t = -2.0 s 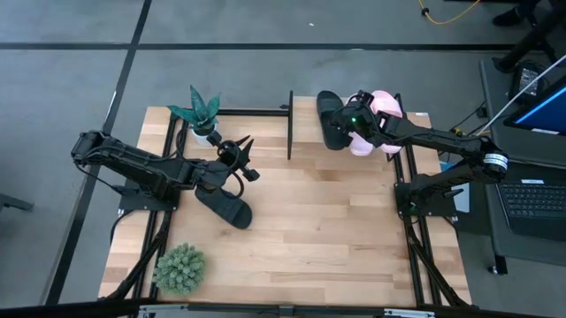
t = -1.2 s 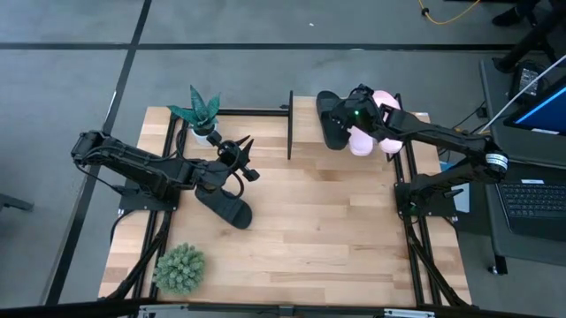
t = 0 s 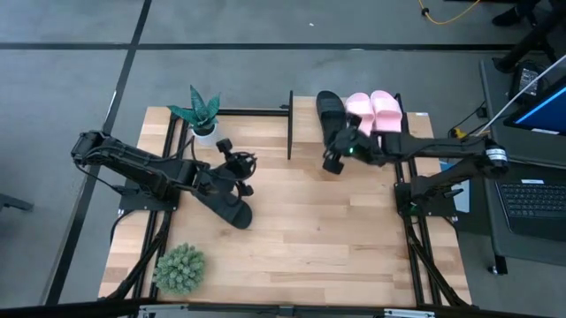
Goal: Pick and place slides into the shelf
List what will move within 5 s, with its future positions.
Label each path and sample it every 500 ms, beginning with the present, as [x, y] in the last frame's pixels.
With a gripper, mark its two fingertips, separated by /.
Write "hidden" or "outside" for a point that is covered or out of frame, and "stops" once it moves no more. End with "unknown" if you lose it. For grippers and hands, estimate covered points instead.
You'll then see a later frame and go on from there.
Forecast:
black slide sandal: [223, 205] [223, 205] [223, 205] [223, 205] [223, 205] [223, 205] [225, 206] [229, 209] [235, 214] stops
robot's left gripper: [255, 154]/[256, 157] [254, 179]/[254, 179] [238, 184]/[238, 184] [223, 184]/[223, 184] [223, 185]/[223, 186] [220, 182]/[219, 189] [219, 186]/[217, 193] [229, 193]/[227, 200] [236, 198]/[234, 205] [240, 201]/[238, 208] [238, 206]/[236, 213]
robot's right gripper: [326, 135]/[326, 135] [312, 167]/[312, 167] [312, 179]/[312, 178] stops

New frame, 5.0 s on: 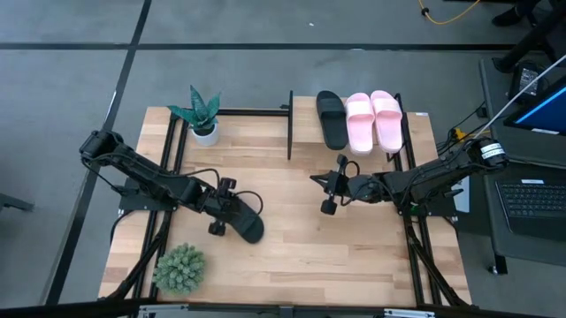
robot's left gripper: [238, 206]/[236, 213] [237, 212]/[236, 219] [236, 212]/[237, 219] [235, 213]/[237, 220] [234, 215]/[236, 221] [234, 218]/[236, 224] [233, 218]/[235, 224] [233, 216]/[236, 222] [236, 218]/[238, 224] stops

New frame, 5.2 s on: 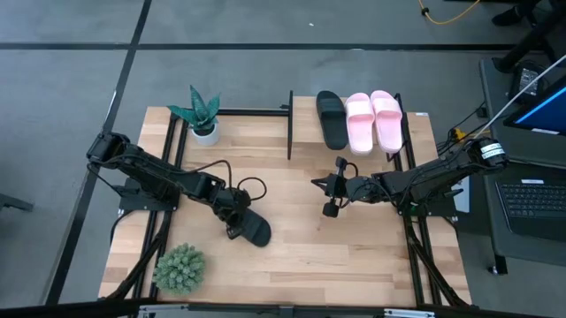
black slide sandal: [243, 223] [249, 227] [253, 228] [257, 204] [264, 166] [272, 151] [278, 140] stops
robot's left gripper: [240, 223]/[242, 228] [245, 226]/[247, 231] [250, 233]/[251, 234] [259, 215]/[259, 215] [271, 178]/[271, 179] [282, 158]/[282, 158] [284, 152]/[284, 152] [285, 154]/[285, 154] stops
robot's right gripper: [312, 182]/[312, 182] [312, 182]/[312, 182] [312, 183]/[312, 182] [312, 182]/[312, 182] [311, 182]/[311, 181] [308, 179]/[308, 179] [306, 173]/[306, 172] [301, 168]/[305, 157] [293, 162]/[296, 152] stops

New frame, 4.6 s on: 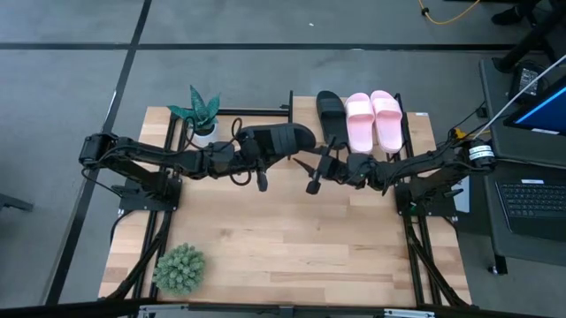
black slide sandal: [277, 140] [278, 140] [280, 142] [282, 144] [287, 139] [287, 148] [287, 158] [285, 161] [283, 171] stops
robot's left gripper: [285, 157]/[285, 157] [286, 157]/[286, 157] [286, 159]/[286, 160] [286, 160]/[286, 162] [280, 161]/[281, 163] [271, 161]/[272, 163] [271, 163]/[271, 164] [271, 158]/[271, 165] [277, 157]/[277, 165] [283, 157]/[283, 163] [284, 167]/[283, 173]
robot's right gripper: [294, 157]/[298, 147] [294, 159]/[298, 149] [295, 156]/[296, 154] [298, 157]/[298, 156] [302, 153]/[302, 153] [302, 159]/[302, 159] [305, 168]/[305, 167] [304, 169]/[304, 168] [304, 177]/[304, 176] stops

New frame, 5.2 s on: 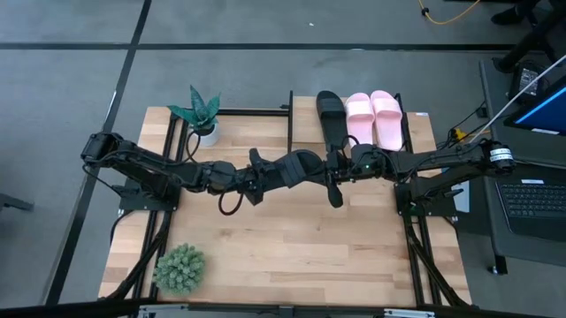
black slide sandal: [283, 171] [283, 172] [283, 173] [281, 171] [278, 163] [286, 137] [297, 124] [302, 118] [310, 112] [309, 114] [307, 117]
robot's left gripper: [284, 166]/[284, 172] [284, 168]/[284, 171] [284, 169]/[284, 169] [280, 163]/[280, 163] [275, 153]/[275, 153] [277, 126]/[277, 126] [293, 113]/[293, 113] [295, 108]/[295, 108] [303, 99]/[303, 99] [300, 100]/[300, 100] [299, 103]/[299, 103]
robot's right gripper: [304, 178]/[304, 178] [304, 178]/[304, 177] [304, 177]/[304, 177] [303, 177]/[304, 169] [305, 162]/[308, 150] [316, 158]/[316, 157] [319, 175]/[319, 175] [322, 182]/[322, 182] stops

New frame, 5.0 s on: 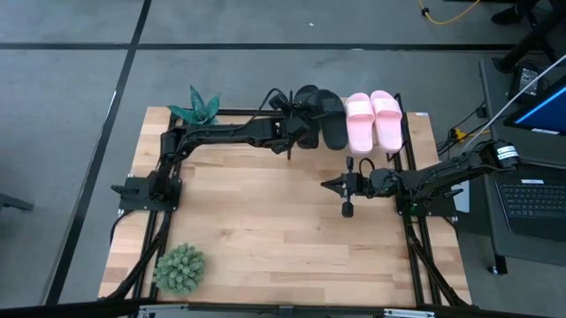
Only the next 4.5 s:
robot's left gripper: [299, 103]/[299, 103] [299, 105]/[299, 105] [298, 104]/[298, 104] [300, 106]/[300, 106] [298, 109]/[298, 109] [299, 109]/[299, 110] [300, 107]/[302, 111] [303, 105]/[305, 111] [311, 106]/[312, 112] [315, 110]/[316, 113]

